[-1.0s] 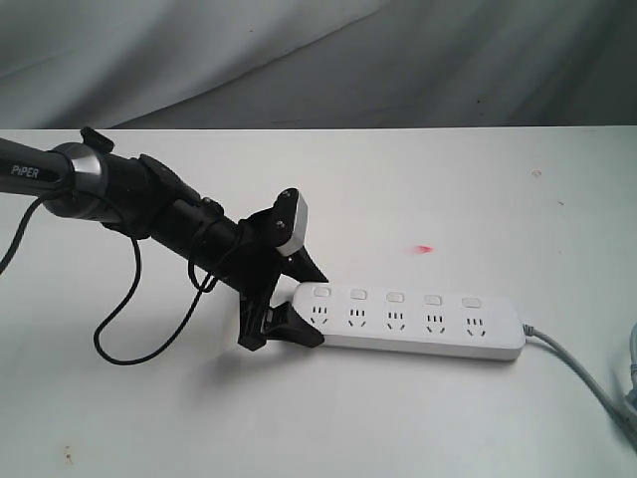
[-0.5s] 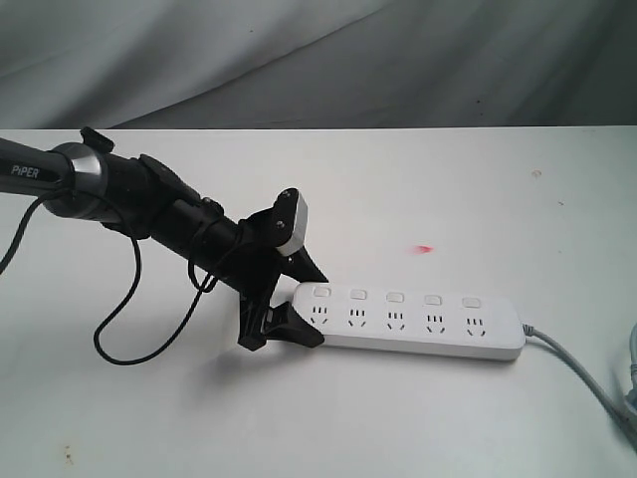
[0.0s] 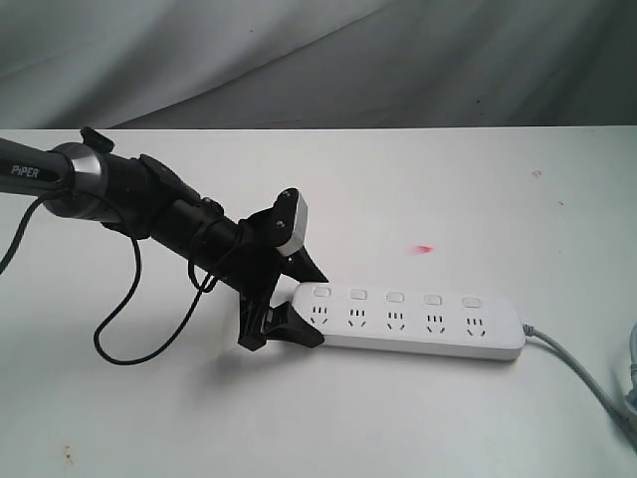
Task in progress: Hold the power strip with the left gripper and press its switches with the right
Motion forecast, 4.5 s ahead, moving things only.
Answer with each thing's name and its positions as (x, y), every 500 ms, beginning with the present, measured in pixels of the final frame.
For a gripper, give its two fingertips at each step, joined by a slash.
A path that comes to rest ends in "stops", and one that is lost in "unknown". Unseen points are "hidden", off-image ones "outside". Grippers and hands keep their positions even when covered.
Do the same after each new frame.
white power strip: (409, 321) (413, 338) (412, 333) stops
robot's left gripper: (308, 265)/(309, 316) (314, 273)/(310, 331) (288, 163)/(310, 233) outside outside outside outside outside outside outside

